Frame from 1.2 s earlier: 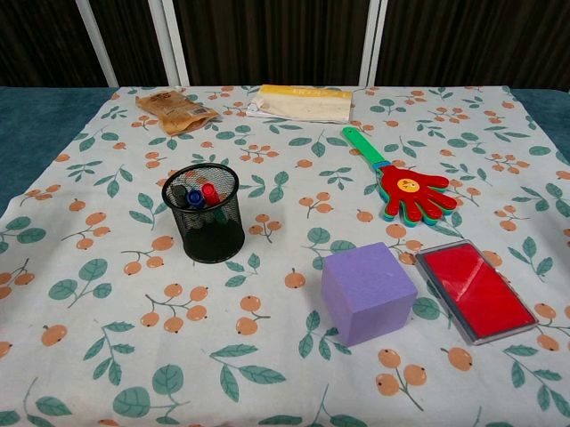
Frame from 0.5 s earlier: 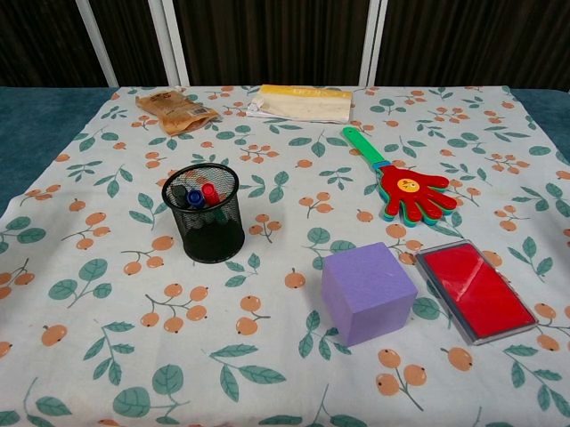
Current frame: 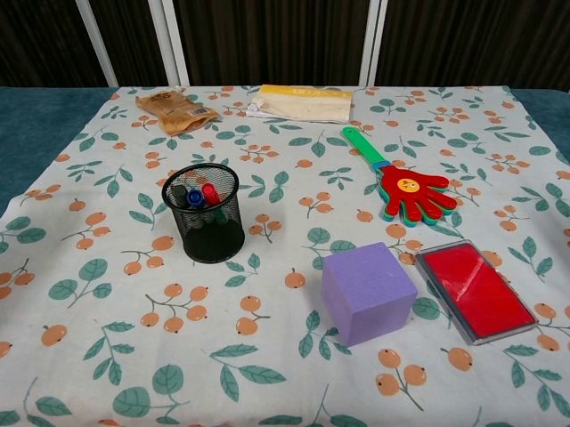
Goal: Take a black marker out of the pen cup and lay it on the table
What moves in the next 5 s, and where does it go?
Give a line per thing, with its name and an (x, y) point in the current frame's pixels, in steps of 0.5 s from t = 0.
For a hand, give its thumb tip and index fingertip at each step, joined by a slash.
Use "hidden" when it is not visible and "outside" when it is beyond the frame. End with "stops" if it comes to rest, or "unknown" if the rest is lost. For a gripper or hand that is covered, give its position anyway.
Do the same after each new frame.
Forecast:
white marker with black cap: (191, 216) (191, 216) (191, 216) (191, 216) (191, 216) (191, 216) (191, 216) (190, 216) (189, 212) (180, 182) (134, 119)
left robot hand: outside outside outside (165, 211)/(196, 174) (169, 197)/(188, 179) (170, 202)/(189, 184) (172, 205)/(190, 188) (175, 207)/(190, 190) (176, 203)/(190, 189) (165, 171)/(181, 162) (109, 100)/(127, 95)

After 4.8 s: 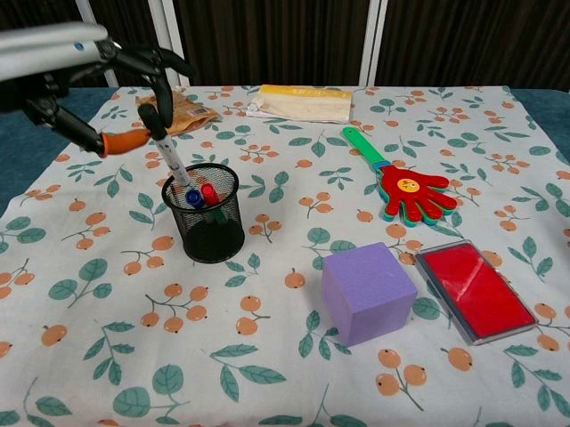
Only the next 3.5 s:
white marker with black cap: (167, 148) (92, 105) (61, 163) (107, 167) (143, 140) (163, 155) (148, 215) (131, 224)
left robot hand: (149, 134)/(167, 125) (60, 80)/(77, 77) (32, 140)/(50, 133) (88, 146)/(103, 141) (133, 124)/(145, 118) (145, 136)/(166, 117) (101, 141)/(133, 80) (54, 117)/(85, 46)

